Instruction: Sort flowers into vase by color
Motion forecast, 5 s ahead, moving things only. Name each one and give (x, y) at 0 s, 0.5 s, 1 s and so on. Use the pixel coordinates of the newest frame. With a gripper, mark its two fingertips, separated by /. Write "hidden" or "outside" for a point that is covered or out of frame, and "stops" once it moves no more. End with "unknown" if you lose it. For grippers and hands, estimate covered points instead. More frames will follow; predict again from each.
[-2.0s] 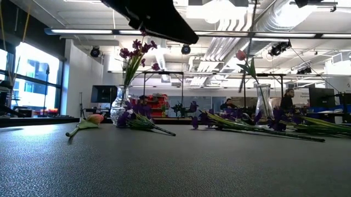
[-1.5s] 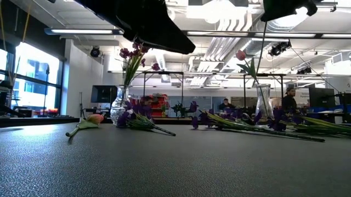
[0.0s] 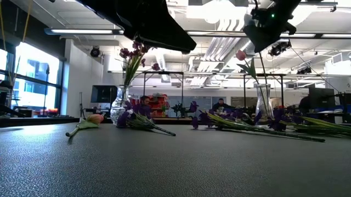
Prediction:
light blue tulip: (263, 67) (261, 73) (258, 79) stops
left gripper: (196, 45)/(188, 53) (195, 45)/(188, 53) (194, 44)/(188, 53) (161, 50)/(157, 55) (88, 62)/(85, 64) (72, 79)/(69, 81) (70, 101)/(67, 104) (85, 114)/(82, 117) (105, 111)/(101, 114) (92, 117)/(89, 120) (88, 116)/(84, 118)
right gripper: (255, 52)/(259, 51) (258, 49)/(266, 50) (262, 46)/(272, 48) (253, 47)/(260, 53) (251, 74)/(256, 82) (230, 90)/(234, 98) (201, 76)/(205, 84) (199, 71)/(203, 77) (190, 87)/(194, 91) (157, 117)/(162, 118) (164, 126)/(169, 128)

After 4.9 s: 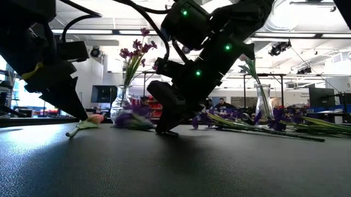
purple flower bunch: (140, 120) (150, 96) (156, 81) hidden hidden hidden hidden hidden hidden hidden (111, 22)
pink tulip: (86, 124) (67, 126) (56, 126) stops
left gripper: (87, 118)/(83, 120) (90, 107)/(86, 110) (114, 68)/(110, 71) (141, 12)/(137, 14) (132, 0)/(126, 2) outside outside outside outside outside (117, 32)/(110, 34)
right gripper: (156, 131)/(161, 132) (194, 109)/(198, 112) (218, 57)/(222, 59) (219, 0)/(225, 0) outside outside outside outside outside outside (204, 31)/(210, 41)

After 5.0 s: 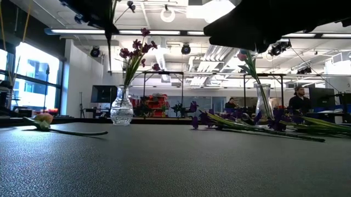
purple flower bunch: (111, 22) (115, 37) (120, 52) (121, 59) (115, 50) (117, 58) (120, 63) stops
left gripper: (117, 32)/(110, 34) (122, 43)/(115, 45) (126, 54)/(120, 56) (126, 53)/(121, 56) (117, 38)/(111, 41) (120, 45)/(113, 48) (117, 45)/(108, 49) (109, 36)/(99, 43) (101, 35)/(95, 46) (97, 42)/(92, 57) (51, 77)/(39, 92)
right gripper: (204, 31)/(210, 41) (204, 29)/(209, 40) (204, 28)/(209, 39) (203, 27)/(209, 38) (203, 27)/(209, 38) (203, 27)/(209, 38) (203, 27)/(209, 38) (216, 38)/(221, 48) (248, 50)/(250, 62) (287, 59)/(285, 74) (286, 47)/(283, 63)

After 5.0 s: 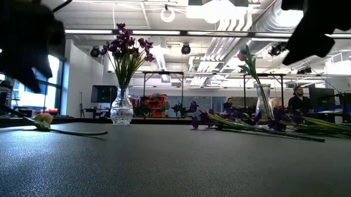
pink tulip: (56, 126) (56, 126) (65, 126) (73, 126) (81, 126) (74, 126) (110, 97) (111, 45) (103, 37) (114, 23) hidden
left gripper: (51, 77)/(39, 92) (48, 120)/(24, 121) (58, 121)/(41, 122) (68, 121)/(58, 122) (78, 121)/(73, 123) (84, 123)/(81, 124) (137, 74)/(132, 78) (144, 0)/(138, 1) outside outside outside
right gripper: (286, 47)/(283, 63) (280, 47)/(276, 60) (275, 44)/(272, 57) (270, 41)/(269, 54) (265, 38)/(264, 51) (264, 36)/(263, 49) (246, 39)/(246, 50) (171, 20)/(179, 34) (133, 0)/(132, 5) (134, 0)/(137, 0) outside

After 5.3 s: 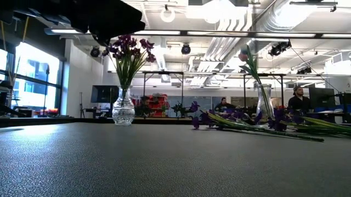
pink tulip: hidden (279, 26) (279, 32) (269, 44) (261, 55) (256, 67) (261, 80) stops
left gripper: (141, 14)/(144, 27) (144, 17)/(146, 29) (149, 21)/(150, 33) (149, 25)/(150, 37) (145, 28)/(147, 40) (143, 31)/(145, 43) (143, 31)/(145, 43) (136, 34)/(138, 46) (126, 38)/(127, 48) (126, 34)/(124, 44) (126, 34)/(124, 44)
right gripper: outside (282, 7)/(287, 7) (270, 14)/(275, 14) (259, 29)/(264, 29) (253, 45)/(258, 46) (249, 61)/(253, 61) (248, 58)/(255, 59) (242, 45)/(250, 49) (240, 65)/(245, 70) (243, 102)/(250, 105) (226, 123)/(232, 124)

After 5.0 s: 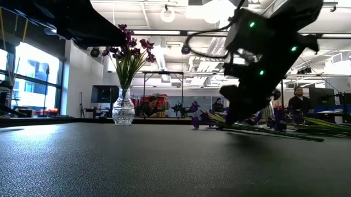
purple flower bunch: (244, 123) (233, 124) (189, 71) (220, 32) (247, 22) (246, 19) (244, 22) (234, 27) (215, 24) (182, 11) (137, 10)
left gripper: (126, 34)/(124, 44) (124, 39)/(122, 50) (107, 33)/(105, 37) (102, 26)/(103, 33) (118, 11)/(120, 19) (126, 0)/(124, 2) outside outside outside outside outside
right gripper: (226, 123)/(232, 124) (219, 127)/(226, 129) (196, 73)/(201, 77) (212, 19)/(217, 22) (225, 0)/(230, 1) outside outside outside (199, 0)/(206, 0) (197, 0)/(206, 0) outside

